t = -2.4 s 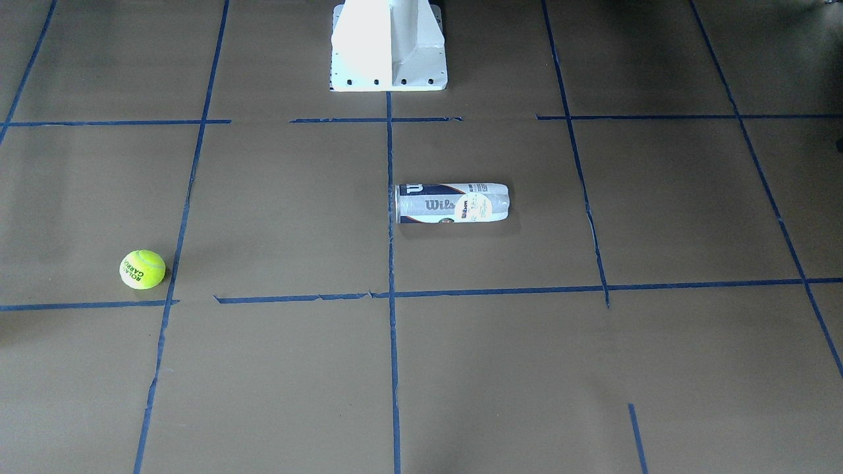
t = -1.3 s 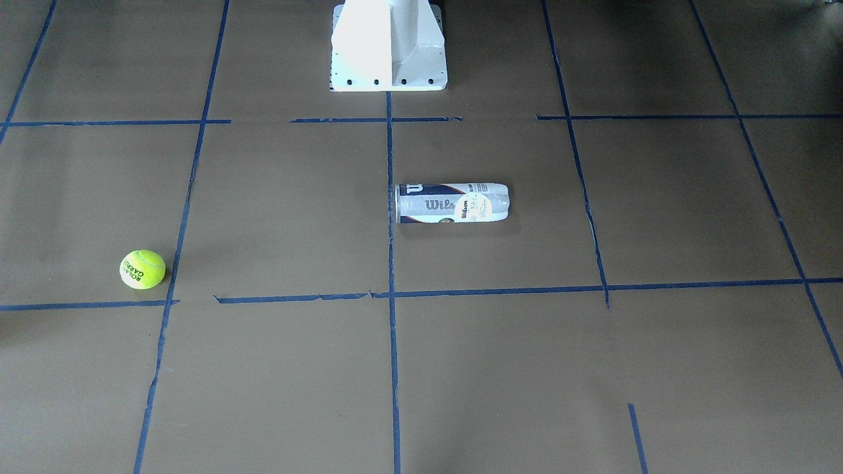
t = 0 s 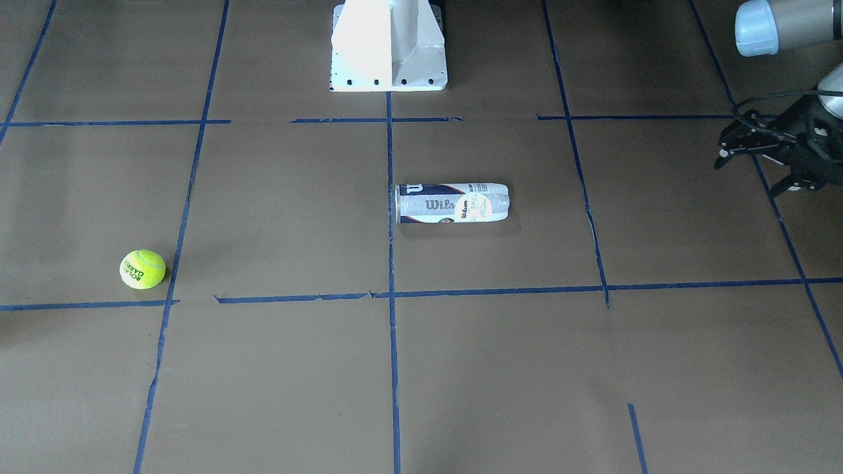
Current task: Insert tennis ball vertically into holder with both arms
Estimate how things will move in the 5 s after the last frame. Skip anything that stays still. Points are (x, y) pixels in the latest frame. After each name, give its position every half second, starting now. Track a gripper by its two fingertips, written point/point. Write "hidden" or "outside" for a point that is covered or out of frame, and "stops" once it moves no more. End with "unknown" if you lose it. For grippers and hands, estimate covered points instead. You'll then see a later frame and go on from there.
robot's left gripper: (772, 191)/(721, 166) (641, 203)/(597, 169) (512, 206)/(479, 171) (448, 214)/(427, 177) (426, 210)/(413, 174) (418, 212)/(409, 177) (409, 206)/(403, 172) (410, 216)/(404, 183) (419, 221)/(413, 189) (423, 223)/(417, 191) (425, 224)/(419, 194)

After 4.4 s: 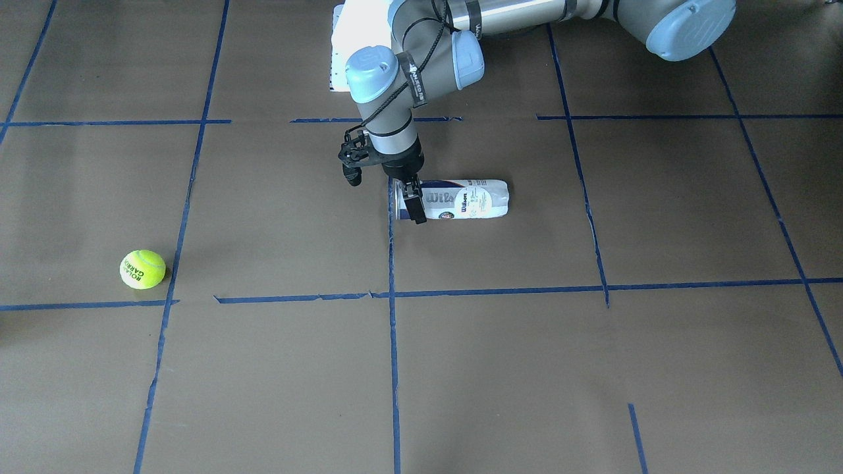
white Wilson tennis ball can: (452, 199) (452, 199) (448, 194) (426, 182) (395, 168) (357, 160) (355, 168) (359, 176) (366, 175) (373, 174) (375, 174)
robot's left gripper: (422, 222)/(416, 191) (425, 224)/(418, 193) (421, 224)/(416, 196) (399, 217)/(393, 190) (368, 199)/(352, 172) (345, 189)/(314, 158) (350, 199)/(313, 167) (363, 198)/(325, 169) (386, 193)/(351, 167) (382, 177)/(349, 151) (381, 174)/(345, 147)
robot's right gripper: outside outside outside outside outside outside outside (38, 220)/outside (68, 235)/(10, 252) (87, 245)/(27, 261) (89, 246)/(29, 262)

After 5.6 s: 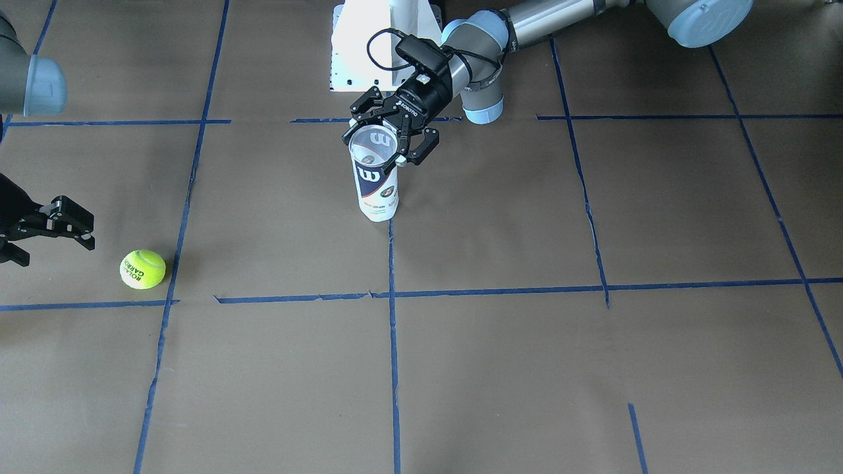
yellow tennis ball: (142, 269) (142, 269) (142, 269) (148, 268) (156, 268) (205, 236) (278, 186) (337, 145) (356, 129) (367, 130) (371, 141)
robot's right gripper: (93, 246)/(32, 261) (132, 246)/(77, 263) (157, 256)/(106, 274) (164, 261)/(114, 278) (169, 266)/(134, 279) (213, 241)/(177, 255) (306, 173)/(270, 186) (365, 139)/(329, 153) (385, 121)/(350, 136) (385, 117)/(351, 131) (390, 114)/(347, 132)

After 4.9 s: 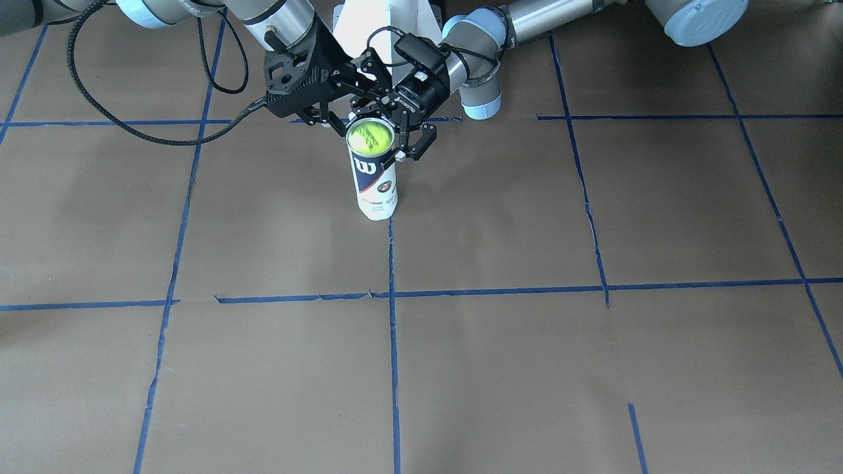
robot's right gripper: (389, 114)/(347, 131) (390, 114)/(347, 132) (352, 135)/(308, 151) (234, 189)/(183, 203) (134, 226)/(74, 241) (73, 245)/(9, 259) outside outside outside outside outside

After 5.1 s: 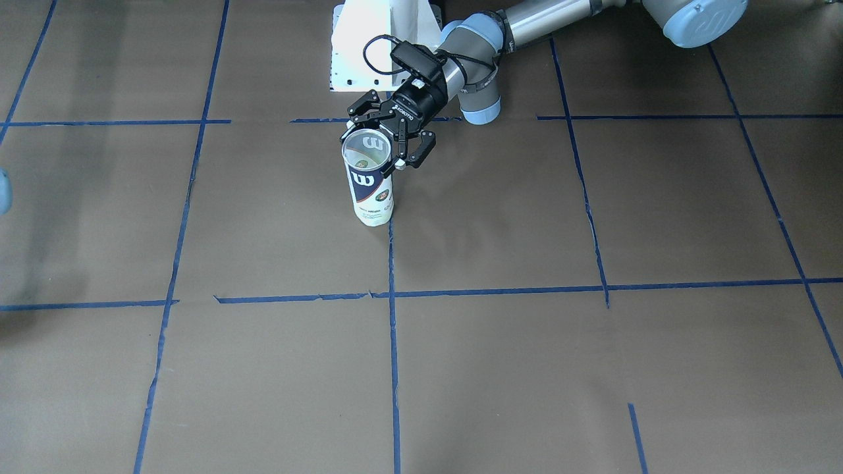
yellow tennis ball: hidden hidden hidden (139, 217) (224, 179) (309, 140) (347, 139) (357, 161) (366, 177) stops
robot's right gripper: outside outside (29, 284)/outside (196, 203)/(155, 210) (310, 141)/(273, 144) (352, 127)/(315, 131) (375, 130)/(338, 134) (386, 134)/(348, 138) (392, 130)/(340, 137) (373, 137)/(319, 144) (320, 144)/(266, 151)

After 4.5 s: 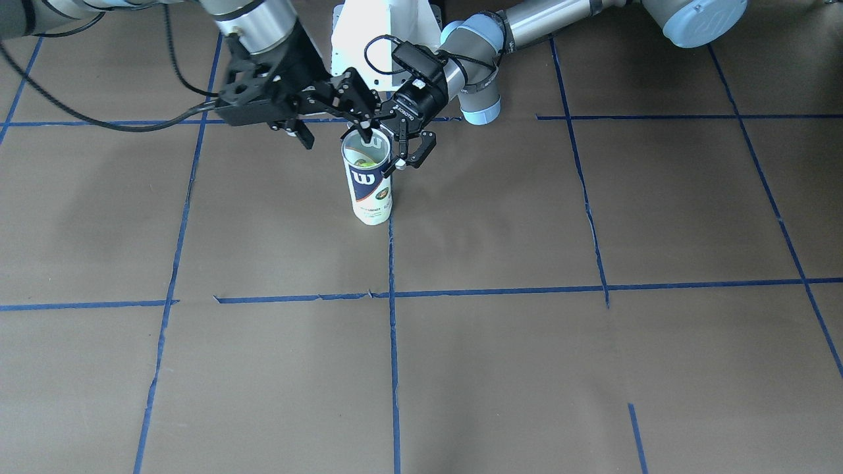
robot's left gripper: (381, 176)/(343, 147) (376, 166)/(337, 133) (371, 143)/(328, 106) (398, 170)/(345, 133) (487, 267)/(428, 233) (595, 315)/(540, 287) (725, 317)/(673, 295) outside/(826, 281) outside outside outside
robot's right gripper: (369, 138)/(315, 144) (317, 145)/(263, 152) (298, 152)/(244, 159) (254, 166)/(199, 173) (188, 188)/(131, 197) (126, 197)/(67, 205) (28, 207)/outside outside outside outside outside

